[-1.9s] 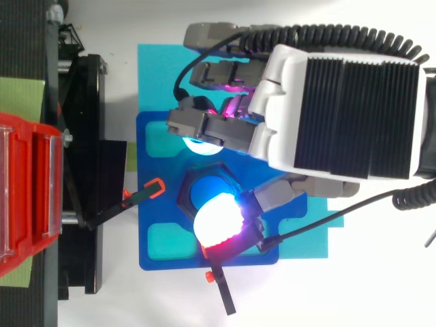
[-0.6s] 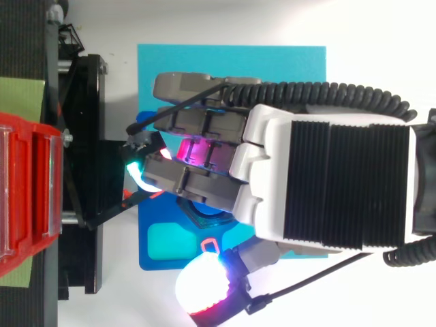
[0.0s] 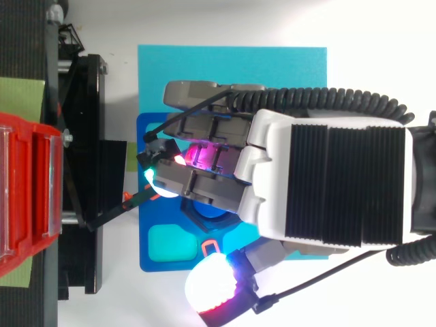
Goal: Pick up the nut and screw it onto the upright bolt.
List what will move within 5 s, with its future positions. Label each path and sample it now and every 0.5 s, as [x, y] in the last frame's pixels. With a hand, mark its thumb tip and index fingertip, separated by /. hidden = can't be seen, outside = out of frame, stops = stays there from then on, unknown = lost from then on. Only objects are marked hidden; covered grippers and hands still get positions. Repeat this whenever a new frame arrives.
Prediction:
five-fingered robot hand: [207, 279]/[168, 186] [217, 251]/[186, 166] [221, 249]/[186, 157] [225, 247]/[187, 148] [200, 277]/[146, 169] [189, 308]/[137, 203] [202, 303]/[148, 206] [211, 287]/[159, 197] [217, 269]/[167, 183] [217, 255]/[170, 170] [215, 246]/[169, 159]

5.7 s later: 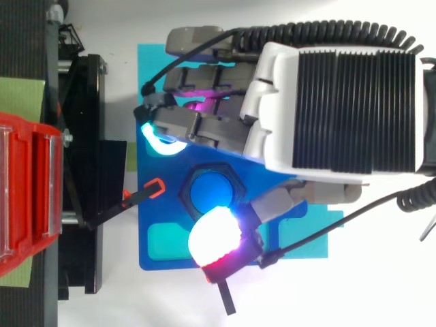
five-fingered robot hand: [211, 232]/[167, 144] [201, 271]/[141, 173] [196, 277]/[140, 187] [200, 272]/[153, 187] [210, 251]/[170, 173] [219, 229]/[185, 158] [225, 214]/[198, 151] [213, 228]/[165, 144] [201, 261]/[144, 168] [202, 279]/[145, 188] [209, 269]/[161, 193]

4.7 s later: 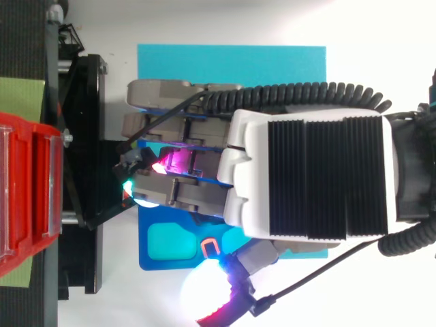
five-fingered robot hand: [203, 286]/[146, 196] [212, 259]/[168, 188] [218, 239]/[177, 167] [222, 223]/[196, 154] [214, 229]/[183, 151] [203, 258]/[145, 169] [199, 281]/[128, 189] [205, 287]/[138, 200] [212, 286]/[153, 207] [215, 268]/[165, 203] [217, 243]/[171, 181]

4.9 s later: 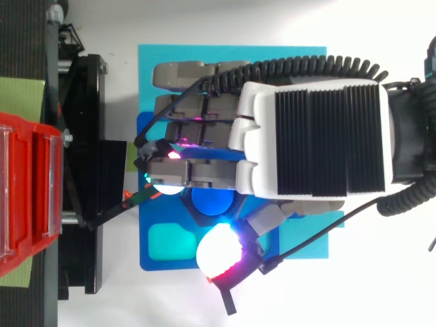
five-fingered robot hand: [216, 247]/[169, 185] [222, 227]/[182, 165] [223, 213]/[188, 146] [211, 228]/[154, 139] [202, 274]/[124, 177] [208, 282]/[133, 190] [214, 282]/[142, 194] [223, 273]/[156, 190] [230, 255]/[170, 176] [235, 234]/[182, 161] [237, 221]/[197, 154]

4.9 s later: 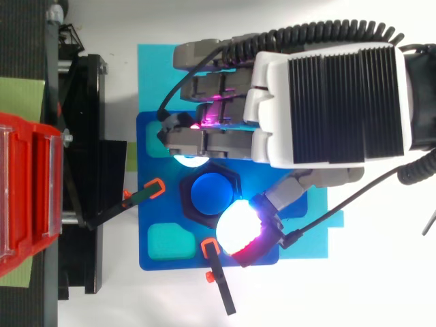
five-fingered robot hand: [236, 224]/[192, 157] [241, 208]/[216, 144] [240, 220]/[190, 148] [236, 238]/[167, 160] [226, 273]/[154, 194] [227, 269]/[153, 192] [234, 258]/[165, 183] [237, 234]/[181, 165] [239, 226]/[195, 158] [234, 239]/[177, 160] [228, 257]/[151, 165]

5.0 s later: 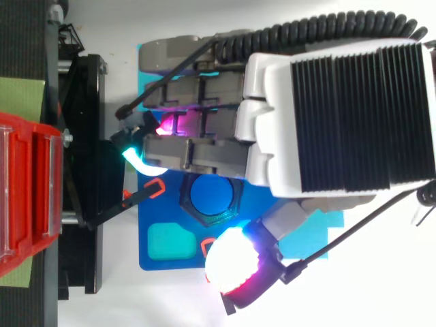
five-fingered robot hand: [228, 257]/[151, 165] [226, 268]/[153, 179] [232, 264]/[163, 180] [234, 255]/[172, 175] [236, 247]/[180, 169] [237, 238]/[186, 162] [236, 229]/[187, 151] [233, 229]/[182, 148] [228, 259]/[157, 172] [223, 263]/[149, 178] [227, 258]/[160, 177]

